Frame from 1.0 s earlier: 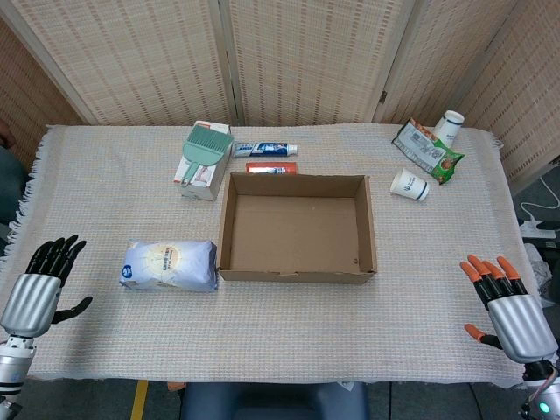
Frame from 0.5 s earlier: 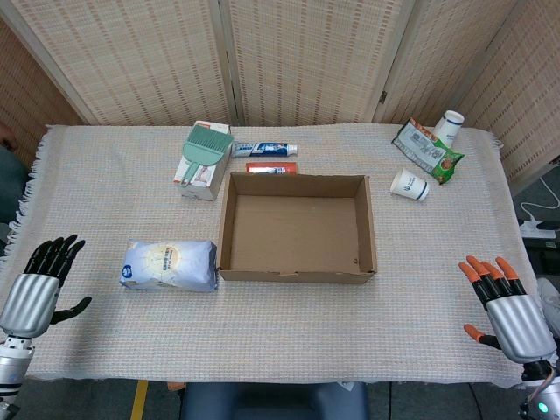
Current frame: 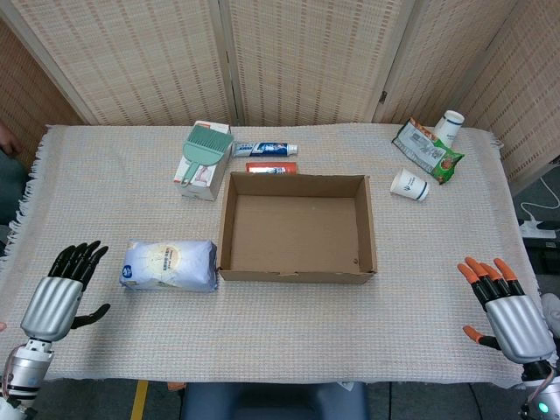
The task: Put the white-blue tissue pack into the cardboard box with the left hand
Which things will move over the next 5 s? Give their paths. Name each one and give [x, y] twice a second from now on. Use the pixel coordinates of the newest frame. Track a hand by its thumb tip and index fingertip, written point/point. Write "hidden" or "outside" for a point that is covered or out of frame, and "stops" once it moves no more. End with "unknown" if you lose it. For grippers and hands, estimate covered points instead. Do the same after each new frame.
white-blue tissue pack: [169, 265] [169, 265] [169, 265] [169, 265] [169, 265] [161, 259] [142, 241] [160, 217] [241, 224] [285, 233] [283, 227]
left robot hand: [109, 305]/[108, 247] [143, 302]/[148, 244] [167, 295]/[178, 240] [168, 290]/[181, 237] [166, 290]/[182, 238] [155, 280]/[171, 234] [138, 263]/[155, 218] [155, 240]/[176, 194] [227, 248]/[254, 199] [270, 255]/[297, 209] [270, 249]/[292, 204]
right robot hand: [464, 328]/[458, 265] [464, 328]/[460, 264] [467, 326]/[463, 262] [468, 325]/[465, 261] [468, 324]/[465, 261] [468, 324]/[466, 260] [469, 324]/[467, 260] [471, 323]/[470, 260] stops

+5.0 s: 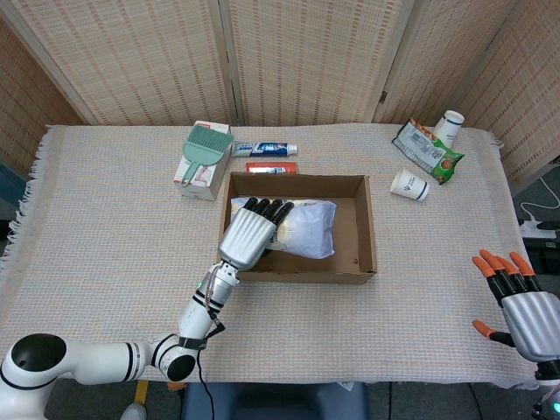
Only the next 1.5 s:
white-blue tissue pack: [283, 227] [288, 238] stops
left robot hand: [270, 249]/[292, 204] [273, 248]/[294, 199] [219, 229]/[237, 175] [138, 239]/[146, 182]
right robot hand: [473, 322]/[473, 258] [473, 322]/[473, 258] [470, 324]/[468, 260] [466, 327]/[461, 263]

